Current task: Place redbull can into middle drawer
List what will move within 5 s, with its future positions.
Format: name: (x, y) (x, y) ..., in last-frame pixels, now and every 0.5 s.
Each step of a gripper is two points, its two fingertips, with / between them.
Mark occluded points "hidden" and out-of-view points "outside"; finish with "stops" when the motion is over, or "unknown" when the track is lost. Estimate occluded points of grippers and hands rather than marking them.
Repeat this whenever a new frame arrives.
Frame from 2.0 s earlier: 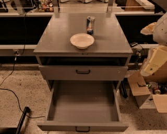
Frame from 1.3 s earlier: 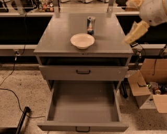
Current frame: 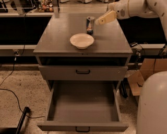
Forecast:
blue and silver Red Bull can: (91, 26) (91, 26) (91, 26) (90, 26) (89, 26) (88, 26) (89, 24) (94, 18) (109, 21) (121, 27) (121, 30)
robot gripper with yellow fingers: (97, 23)/(108, 6) (95, 23)/(106, 7) (91, 25)/(103, 10) (86, 25)/(97, 13) (82, 25)/(90, 17) (81, 24)/(85, 19) (84, 18)/(86, 15) (90, 10)/(92, 7) (105, 11)/(107, 8) (118, 16)/(119, 13) (118, 19)/(120, 16)

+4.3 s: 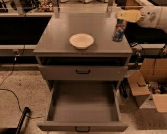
blue and silver Red Bull can: (120, 27) (121, 29) (120, 32) (108, 46) (102, 57) (101, 66) (100, 75) (102, 85) (99, 91) (97, 97) (96, 104)
robot gripper with yellow fingers: (117, 15)/(119, 13) (118, 18)/(120, 15) (118, 21)/(120, 18) (107, 38)/(109, 34) (99, 51)/(100, 46) (97, 63)/(98, 56) (94, 74)/(95, 66) (96, 86)/(96, 78) (94, 91)/(95, 84) (93, 97)/(93, 90) (92, 103)/(93, 96)

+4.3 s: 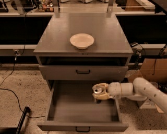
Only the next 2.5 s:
blue and silver Red Bull can: (98, 95) (97, 101) (95, 108) (95, 112) stops
robot gripper with yellow fingers: (93, 95)/(93, 87) (92, 101)/(93, 94) (92, 107)/(92, 100) (92, 113)/(92, 103) (93, 117)/(92, 101) (94, 121)/(92, 99)

